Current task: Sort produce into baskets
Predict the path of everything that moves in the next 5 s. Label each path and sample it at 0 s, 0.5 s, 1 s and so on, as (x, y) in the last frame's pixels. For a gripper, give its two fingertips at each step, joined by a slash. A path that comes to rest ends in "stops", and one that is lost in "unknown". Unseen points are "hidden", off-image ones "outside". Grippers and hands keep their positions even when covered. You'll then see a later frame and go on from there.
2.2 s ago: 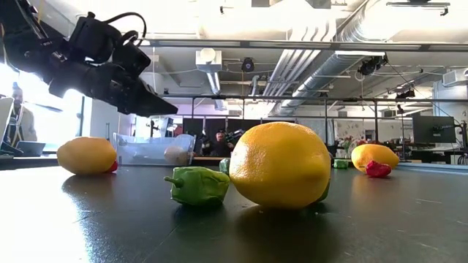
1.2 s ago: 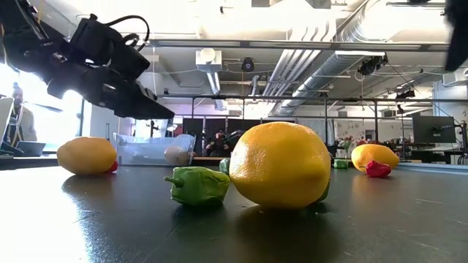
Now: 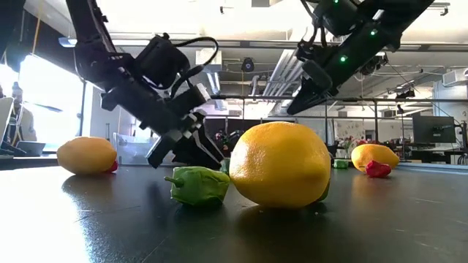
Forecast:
small green pepper: (229, 167) (229, 167) (215, 145) (126, 53) hidden hidden hidden hidden hidden hidden hidden
left gripper: (219, 167)/(223, 159) (224, 170)/(226, 164) (206, 150)/(209, 145) (121, 73)/(133, 71) outside outside outside outside outside (135, 91)/(138, 77) (157, 89)/(151, 91)
right gripper: (287, 112)/(291, 113) (282, 107)/(285, 108) (281, 108)/(285, 109) (282, 108)/(285, 110) (282, 108)/(285, 110) (282, 109)/(286, 110) (282, 108)/(288, 112) (271, 102)/(280, 109) (249, 125)/(267, 131) (232, 150)/(264, 154) (237, 170)/(281, 172)

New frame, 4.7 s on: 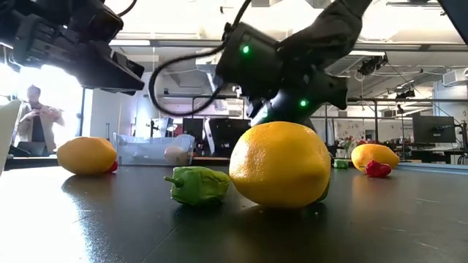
left gripper: (143, 86)/(135, 93) (167, 91)/(162, 90) (167, 94)/(163, 94) (166, 99)/(162, 99) (165, 104)/(161, 103) (165, 105)/(161, 104) stops
right gripper: (233, 165)/(276, 168) (240, 174)/(284, 175) (247, 162)/(290, 164) (250, 166)/(292, 167) (253, 167)/(294, 167) (253, 155)/(290, 156) (248, 146)/(281, 149) (241, 144)/(275, 149) (239, 161)/(270, 164) (240, 167)/(266, 169) (241, 169)/(263, 169)

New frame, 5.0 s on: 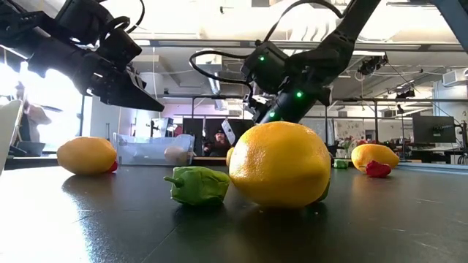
yellow lemon: (245, 160) (245, 160) (243, 160) (241, 159) (239, 159) (239, 159) (238, 159) (233, 159) (232, 159) stops
right gripper: (241, 169)/(263, 169) (228, 158)/(259, 164) (229, 146)/(259, 155) (228, 139)/(258, 146) (226, 133)/(257, 138) (231, 145)/(261, 150) (239, 155)/(265, 159) (237, 156)/(260, 160) (231, 137)/(257, 142) (230, 150)/(249, 151) (228, 157)/(242, 156)

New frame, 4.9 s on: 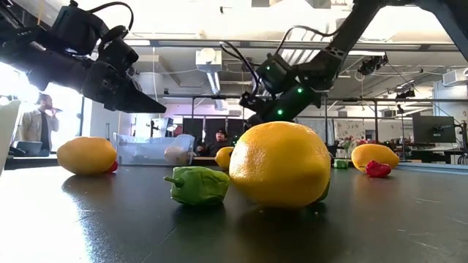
yellow lemon: (231, 159) (221, 156) (199, 136) (187, 120) (186, 115) (185, 111) (175, 107) (162, 111) (158, 128) (165, 146) (161, 150)
left gripper: (166, 110)/(162, 110) (165, 111)/(161, 110) (165, 112)/(161, 111) (167, 111)/(161, 110) (172, 109)/(166, 108) (178, 107)/(171, 106) (172, 105)/(170, 103) (161, 110)/(165, 108) (159, 127)/(164, 124) (163, 143)/(170, 140) (165, 133)/(172, 131)
right gripper: (230, 156)/(244, 156) (223, 160)/(232, 156) (199, 141)/(207, 138) (187, 126)/(194, 123) (186, 122)/(193, 120) (184, 118)/(192, 117) (192, 117)/(199, 118) (201, 118)/(207, 121) (201, 119)/(208, 122) (203, 121)/(209, 123) (205, 123)/(211, 125)

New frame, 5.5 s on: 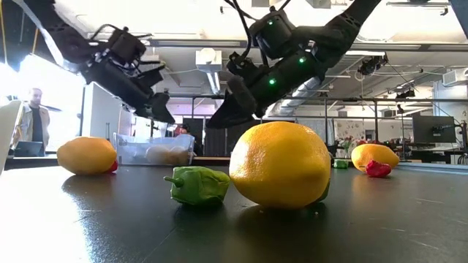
left gripper: (167, 123)/(175, 121) (172, 103)/(171, 103) (168, 100)/(164, 101) (163, 105)/(159, 105) (161, 107)/(158, 107) (160, 108)/(156, 108) stops
right gripper: (206, 125)/(212, 126) (205, 134)/(210, 135) (218, 140)/(225, 141) (233, 143)/(244, 146) (242, 147)/(258, 150) (250, 151)/(270, 155) (257, 160)/(276, 162) (262, 165)/(279, 166) (261, 155)/(270, 157) (272, 125)/(276, 126) (322, 95)/(326, 94)

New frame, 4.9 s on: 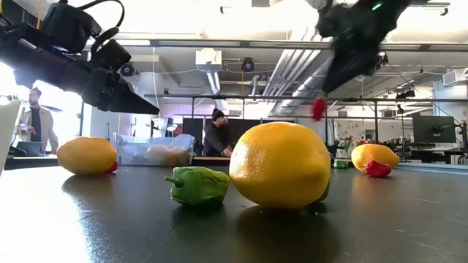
right gripper: (322, 95)/(326, 94) outside outside outside outside outside outside (339, 86)/(343, 87) (301, 102)/(304, 104) (299, 102)/(302, 104) (298, 93)/(301, 95)

